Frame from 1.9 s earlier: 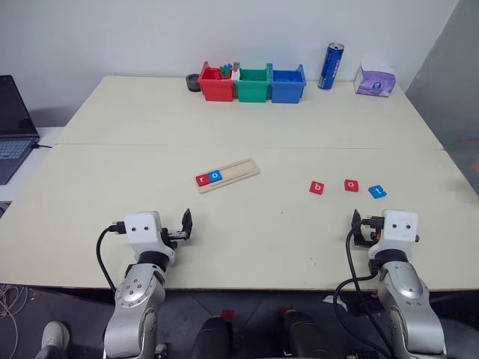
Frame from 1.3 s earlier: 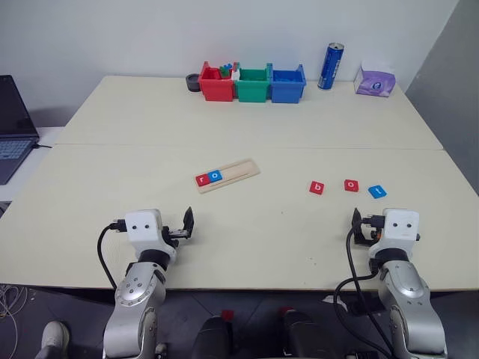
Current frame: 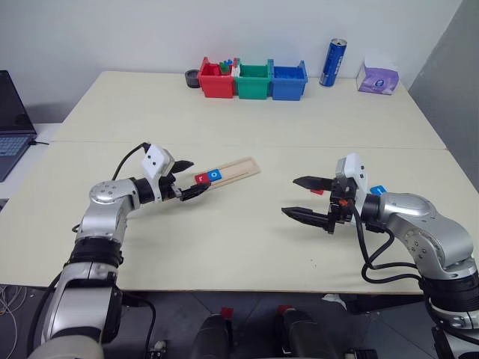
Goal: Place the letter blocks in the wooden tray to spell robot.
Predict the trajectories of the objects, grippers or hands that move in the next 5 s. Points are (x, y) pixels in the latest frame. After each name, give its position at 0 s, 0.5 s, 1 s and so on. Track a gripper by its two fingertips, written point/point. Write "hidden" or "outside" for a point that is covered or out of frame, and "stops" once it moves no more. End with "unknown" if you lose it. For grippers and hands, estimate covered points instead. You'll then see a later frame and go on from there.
wooden tray: (227, 174) (226, 174) (225, 174) (225, 174) (227, 174) (229, 175) (237, 185) (246, 201) (254, 218) (253, 219) (251, 221)
red letter r block: (202, 179) (200, 179) (200, 179) (200, 179) (202, 180) (205, 182) (212, 189) (219, 202) (226, 215) (224, 216) (222, 219)
blue letter o block: (214, 175) (212, 175) (212, 175) (212, 175) (214, 176) (217, 177) (225, 186) (232, 200) (240, 215) (239, 216) (237, 218)
left gripper: (195, 163)/(212, 183) (201, 170)/(216, 189) (208, 167)/(220, 188) (208, 165)/(221, 187) (208, 168)/(221, 188) (210, 172)/(222, 190) (217, 180)/(226, 201) (227, 192)/(231, 216) (237, 204)/(236, 230) (234, 207)/(232, 233) (230, 209)/(228, 237)
right gripper: (281, 209)/(293, 181) (285, 210)/(298, 183) (290, 214)/(304, 188) (293, 218)/(306, 191) (293, 217)/(306, 191) (293, 216)/(307, 191) (293, 214)/(307, 188) (290, 220)/(302, 191) (287, 226)/(298, 194) (292, 228)/(302, 196) (293, 228)/(305, 196)

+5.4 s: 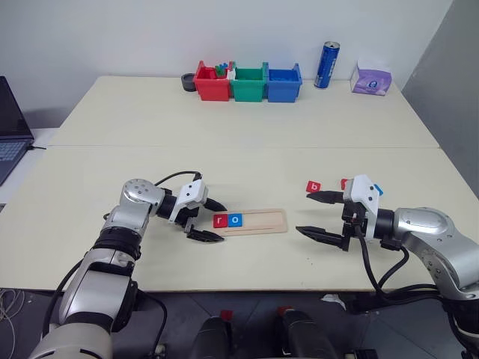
red letter b block: (314, 187) (314, 187) (315, 188) (315, 188) (314, 188) (316, 186) (319, 198) (320, 225) (320, 237) stops
left gripper: (228, 210)/(225, 239) (225, 194)/(225, 224) (231, 184)/(235, 214) (241, 185)/(250, 216) (237, 185)/(246, 215) (236, 187)/(245, 217) (235, 200)/(242, 233) (239, 210)/(242, 247) (243, 214)/(245, 251) (243, 215)/(244, 253) (242, 216)/(242, 256)
right gripper: (295, 227)/(306, 196) (299, 215)/(314, 187) (302, 198)/(327, 176) (299, 193)/(341, 184) (296, 190)/(338, 188) (308, 190)/(327, 189) (313, 204)/(328, 199) (304, 231)/(334, 216) (304, 235)/(324, 209) (314, 244)/(316, 212) (317, 251)/(314, 222)

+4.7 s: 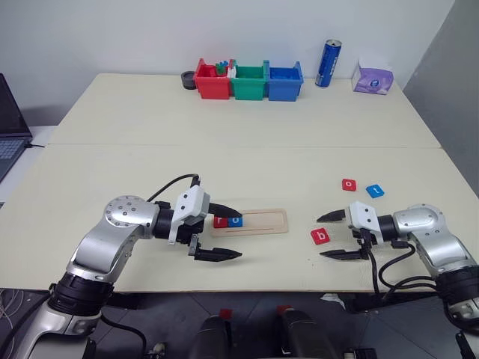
red letter b block: (320, 236) (307, 230) (275, 215) (258, 214) (252, 216) stops
left gripper: (242, 215)/(242, 254) (235, 211)/(236, 250) (216, 199)/(218, 235) (209, 200)/(213, 235) (209, 198)/(214, 234) (210, 195)/(214, 230) stops
right gripper: (319, 254)/(316, 221) (305, 244)/(303, 218) (273, 224)/(274, 206) (256, 222)/(257, 207) (249, 225)/(250, 209) (248, 224)/(249, 208) (248, 224)/(249, 208) (250, 225)/(251, 209) (250, 235)/(250, 204) (246, 227)/(248, 206) (247, 217)/(248, 210)

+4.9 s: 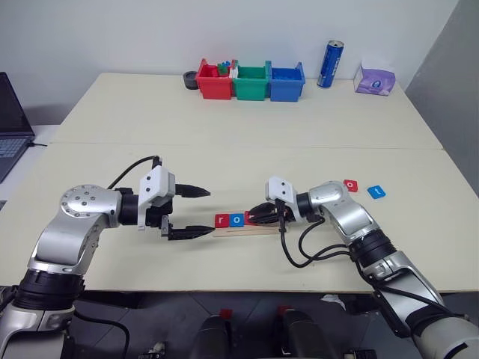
left gripper: (211, 194)/(216, 229) (211, 194)/(216, 229) (211, 194)/(216, 229) (211, 194)/(215, 229) (212, 196)/(216, 231) (226, 194)/(232, 229) (260, 182)/(275, 214) (263, 181)/(278, 212) (265, 181)/(282, 211) (268, 181)/(285, 210) (264, 190)/(279, 222)
right gripper: (248, 220)/(249, 212) (243, 204)/(244, 201) (245, 207)/(245, 204) (244, 209)/(245, 206) (248, 206)/(249, 203) (278, 184)/(285, 179) (329, 180)/(364, 169) (330, 181)/(367, 174) (331, 181)/(370, 180) (332, 182)/(366, 184) (334, 189)/(355, 189)

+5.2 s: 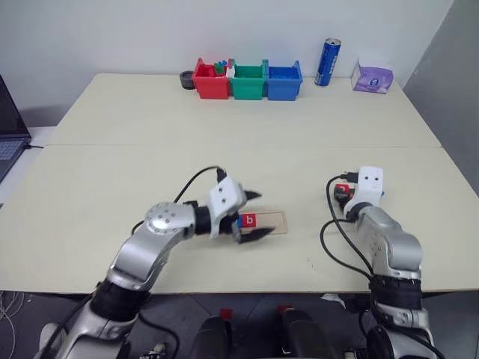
red letter o block: (342, 190) (312, 224) (309, 226) (308, 226) (311, 228) (298, 224) (266, 209) (265, 214) (263, 217) stops
left gripper: (262, 195)/(275, 228) (252, 213)/(262, 251) (252, 214)/(262, 251) (255, 208)/(263, 247) (256, 208)/(264, 247) (247, 206)/(254, 243) (204, 191)/(213, 224) (209, 191)/(217, 225) (212, 191)/(219, 225) (214, 188)/(221, 223) (229, 188)/(238, 223)
right gripper: (335, 192)/(350, 192) (305, 224)/(322, 222) (302, 193)/(344, 183) (311, 246)/(314, 217) (306, 242)/(305, 215) (297, 232)/(297, 217) (264, 218)/(266, 201) (263, 222)/(264, 206) (261, 225)/(262, 208) (265, 225)/(265, 199) (293, 195)/(305, 172)

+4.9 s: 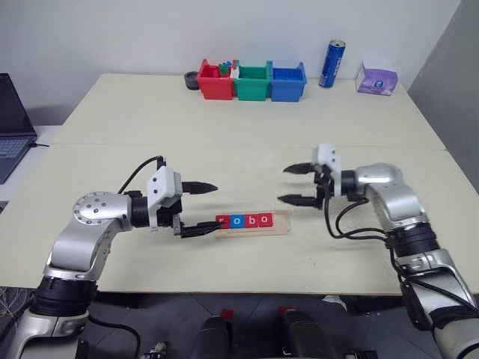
blue letter t block: hidden (373, 190) (373, 191) (377, 194) (317, 212) (308, 217) (307, 217) (308, 218) (298, 214) (284, 209) (281, 217)
left gripper: (219, 188)/(226, 223) (272, 188)/(284, 223) (269, 186)/(280, 221) (268, 187)/(278, 222) (255, 197)/(264, 235) (251, 205)/(258, 243) (254, 200)/(260, 238) (255, 204)/(260, 244) (242, 200)/(246, 239) (225, 194)/(229, 231) (226, 194)/(231, 230)
right gripper: (277, 198)/(283, 171) (358, 184)/(395, 174) (360, 188)/(399, 188) (367, 194)/(386, 195) (305, 209)/(330, 204) (290, 207)/(329, 197) (308, 229)/(313, 199) (302, 234)/(300, 205) (291, 226)/(290, 204) (276, 217)/(275, 202) (272, 224)/(272, 209)

